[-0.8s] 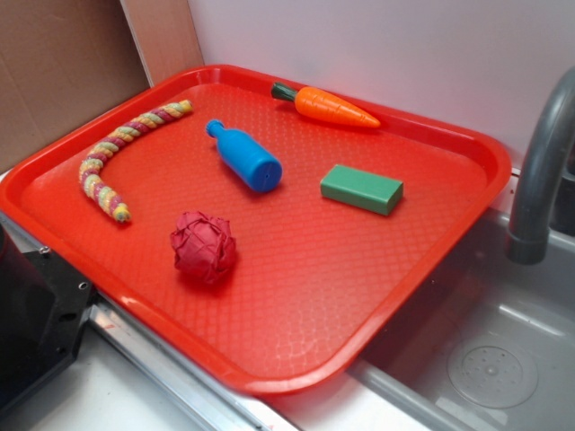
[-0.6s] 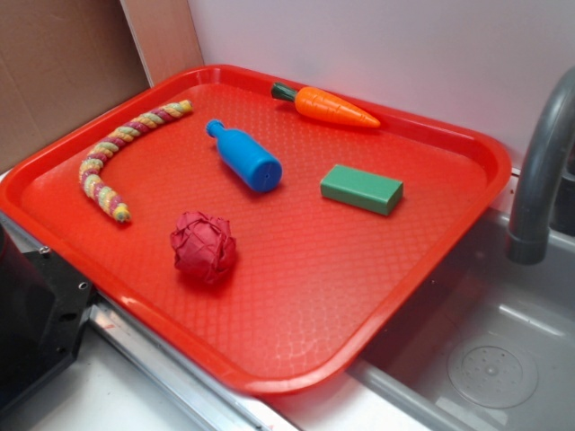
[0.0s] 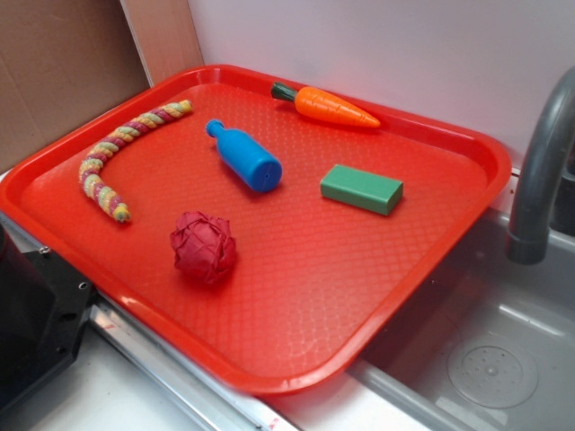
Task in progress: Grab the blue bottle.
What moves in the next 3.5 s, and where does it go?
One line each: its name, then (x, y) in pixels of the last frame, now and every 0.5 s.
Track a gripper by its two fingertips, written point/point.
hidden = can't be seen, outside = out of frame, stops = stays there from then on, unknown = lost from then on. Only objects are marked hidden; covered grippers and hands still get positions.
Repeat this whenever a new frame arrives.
blue plastic bottle: (247, 158) (247, 158) (247, 158) (247, 158) (247, 158) (249, 157) (258, 151) (226, 157)
robot's right gripper: outside outside outside/(216, 3) outside/(207, 2) outside/(212, 31) (267, 119)/(223, 149) (274, 162)/(236, 187) (237, 136)/(211, 161)

